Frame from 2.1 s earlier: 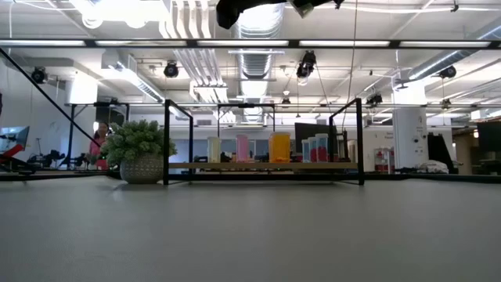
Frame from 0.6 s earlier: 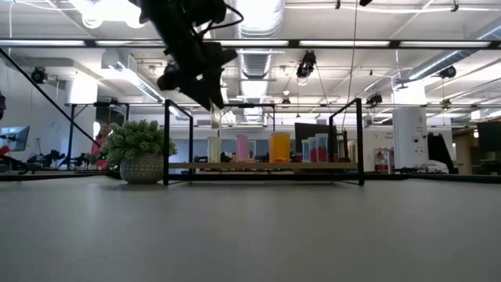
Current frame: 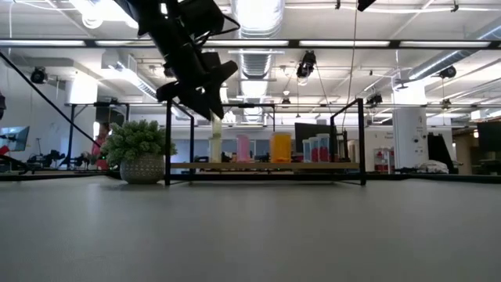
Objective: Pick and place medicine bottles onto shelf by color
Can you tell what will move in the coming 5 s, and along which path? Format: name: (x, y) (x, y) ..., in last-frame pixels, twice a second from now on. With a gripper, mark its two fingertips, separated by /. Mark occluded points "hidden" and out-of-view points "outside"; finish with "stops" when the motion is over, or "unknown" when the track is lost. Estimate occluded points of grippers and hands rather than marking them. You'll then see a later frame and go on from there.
pale yellow medicine bottle: (217, 125) (225, 119) (221, 128) (216, 143) (214, 146) stops
robot's left gripper: (213, 119)/(220, 117) (228, 110)/(231, 108) (222, 117)/(222, 117) (219, 135)/(219, 135) (215, 138)/(215, 138) (212, 141)/(212, 142) (217, 138)/(217, 139) (214, 141)/(214, 142) stops

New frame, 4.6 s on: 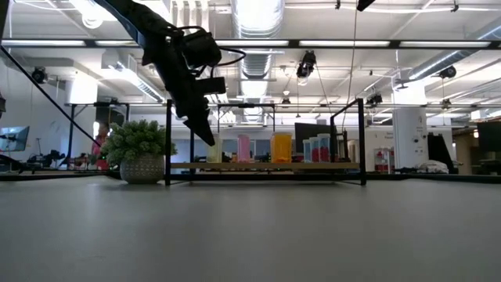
robot's left gripper: (212, 144)/(212, 145) (212, 143)/(212, 145) (212, 143)/(212, 145) (211, 144)/(211, 147) (213, 137)/(213, 140) (215, 128)/(215, 131) (217, 124)/(217, 127) (224, 106)/(225, 109) (209, 44)/(210, 43) outside (160, 2)/outside
robot's right gripper: (361, 6)/(359, 11) (361, 6)/(359, 11) (361, 6)/(359, 11) (361, 6)/(359, 11) (361, 6)/(359, 11) (361, 6)/(359, 12) (362, 7)/(360, 12) (363, 7)/(361, 12) outside outside/(363, 0) (351, 7)/(348, 22)

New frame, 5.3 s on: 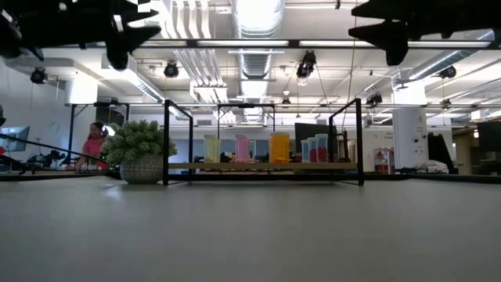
robot's left gripper: (160, 22)/(159, 9) (154, 56)/(152, 42) (152, 68)/(149, 54) (156, 84)/(155, 71) (159, 109)/(159, 97) (157, 102)/(156, 90) (143, 51)/(139, 36) (130, 29)/(124, 13) (133, 34)/(127, 18) (136, 38)/(130, 22) (136, 38)/(130, 22)
robot's right gripper: (349, 15)/(346, 31) (358, 55)/(356, 71) (366, 74)/(364, 91) (367, 80)/(365, 97) (367, 81)/(365, 98) (372, 64)/(369, 82) (393, 14)/(384, 37) (401, 4)/(391, 28) (398, 8)/(389, 31) stops

